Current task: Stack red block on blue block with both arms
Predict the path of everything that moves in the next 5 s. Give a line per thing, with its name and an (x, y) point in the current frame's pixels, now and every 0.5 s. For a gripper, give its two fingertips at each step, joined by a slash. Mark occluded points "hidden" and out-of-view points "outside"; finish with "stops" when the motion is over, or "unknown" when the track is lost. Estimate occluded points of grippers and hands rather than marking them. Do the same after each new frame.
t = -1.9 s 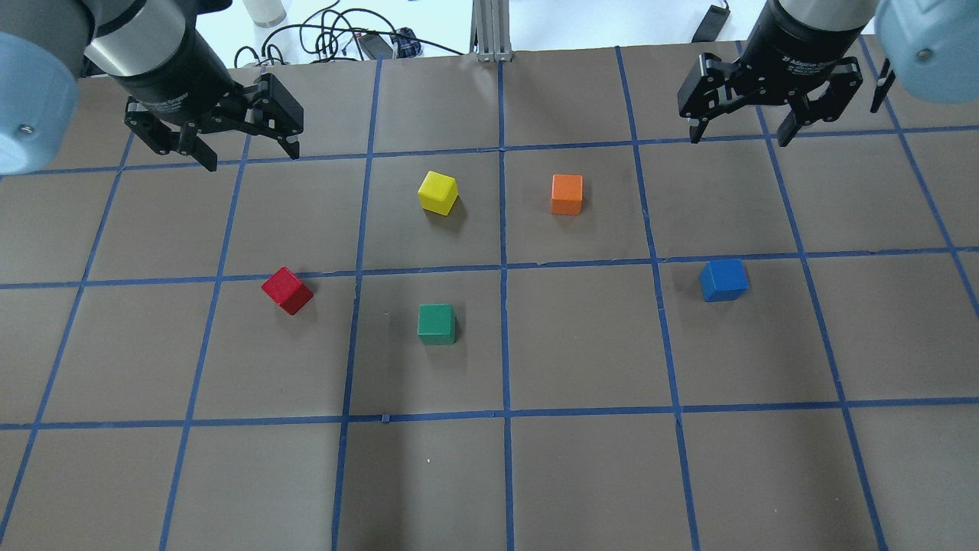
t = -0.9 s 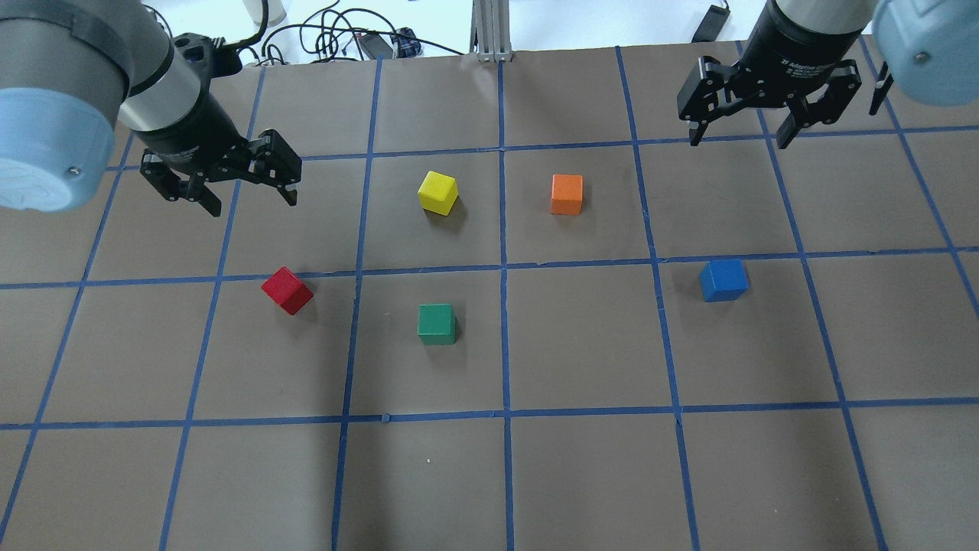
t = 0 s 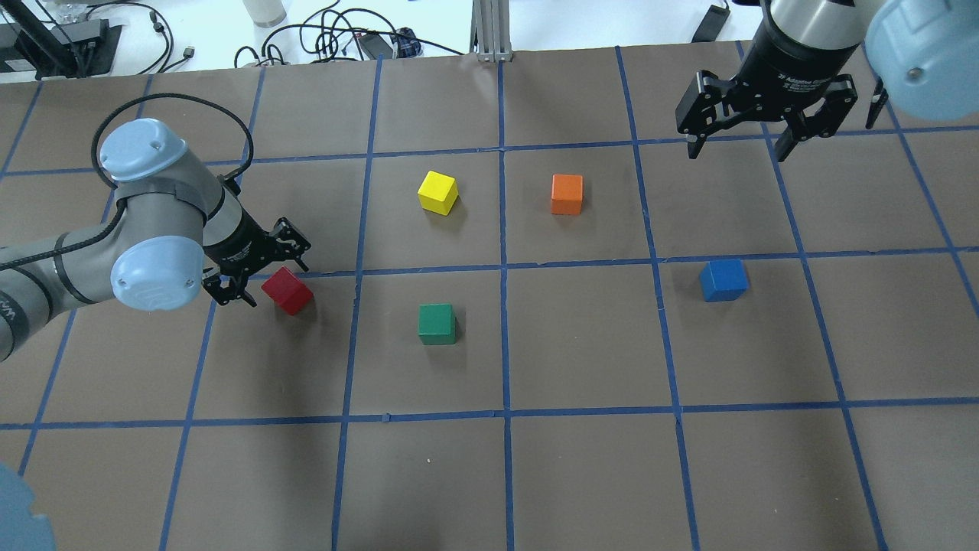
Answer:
red block: (286, 291) (285, 292) (316, 263) (366, 220) (480, 249) (546, 275) (555, 288) stops
robot's left gripper: (253, 299)/(301, 266) (262, 309)/(306, 279) (271, 283)/(299, 266) (347, 227)/(381, 218) (471, 252)/(505, 245) (531, 281)/(563, 274) (536, 289)/(573, 282) (491, 230)/(547, 217) (374, 179)/(435, 162) (268, 162)/(337, 145) (238, 167)/(310, 150)
robot's right gripper: (695, 152)/(773, 155) (696, 153)/(775, 155) (698, 153)/(778, 155) (699, 152)/(779, 155) (700, 152)/(780, 154) (700, 152)/(780, 154) (700, 152)/(780, 155) (688, 157)/(767, 162) (582, 203)/(653, 210) (527, 247)/(586, 258) (527, 273)/(582, 286)

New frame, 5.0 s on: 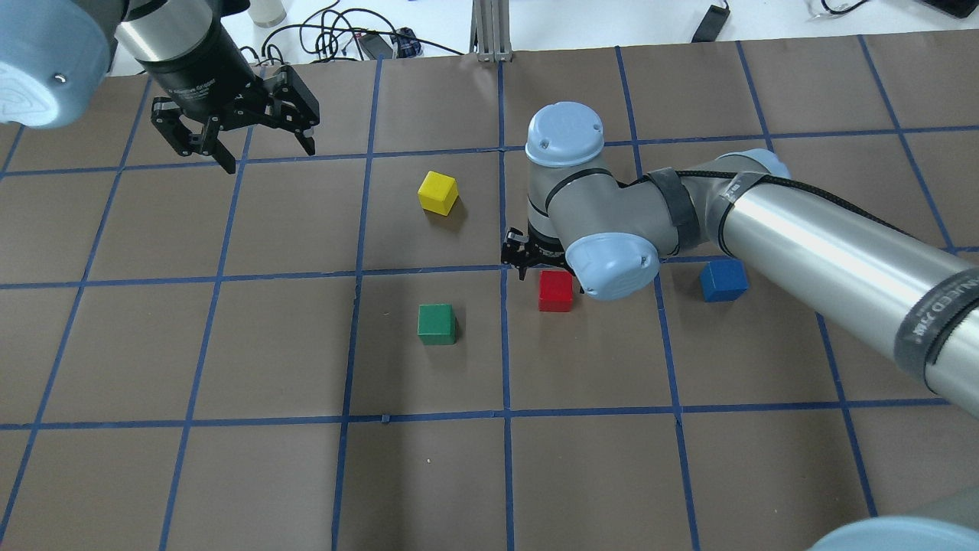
red block: (555, 291) (555, 291) (553, 291) (567, 281) (667, 263) (714, 259) (724, 261) (734, 264) stops
robot's right gripper: (527, 273)/(582, 286) (530, 281)/(583, 293) (532, 285)/(577, 295) (548, 276)/(579, 282) (641, 255)/(677, 256) (723, 264)/(760, 263) (727, 265)/(762, 265) (717, 262)/(752, 262) stops

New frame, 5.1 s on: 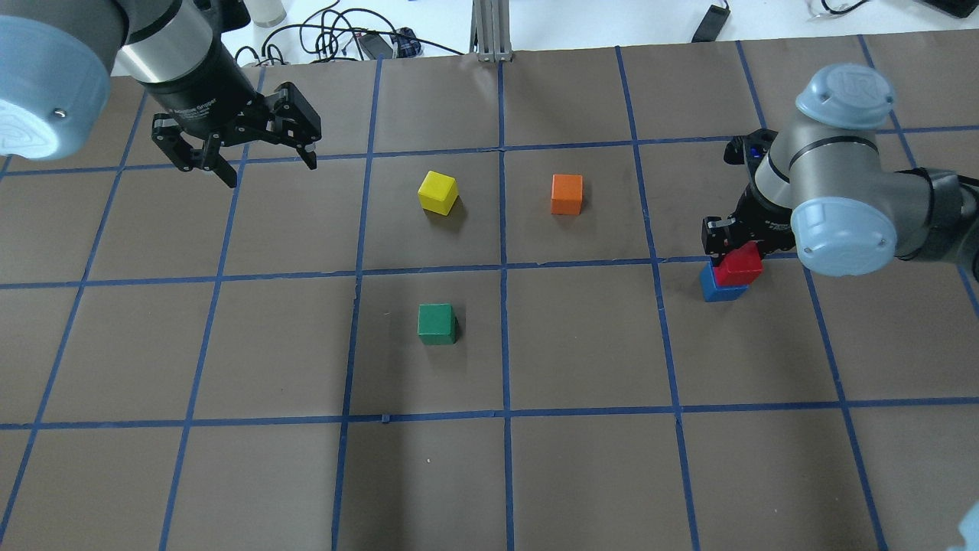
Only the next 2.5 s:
robot's right gripper: (716, 259)/(750, 258) (715, 263)/(749, 261) (712, 264)/(750, 263) (721, 245)/(772, 242) (731, 174)/(798, 170) (686, 153)/(765, 150)

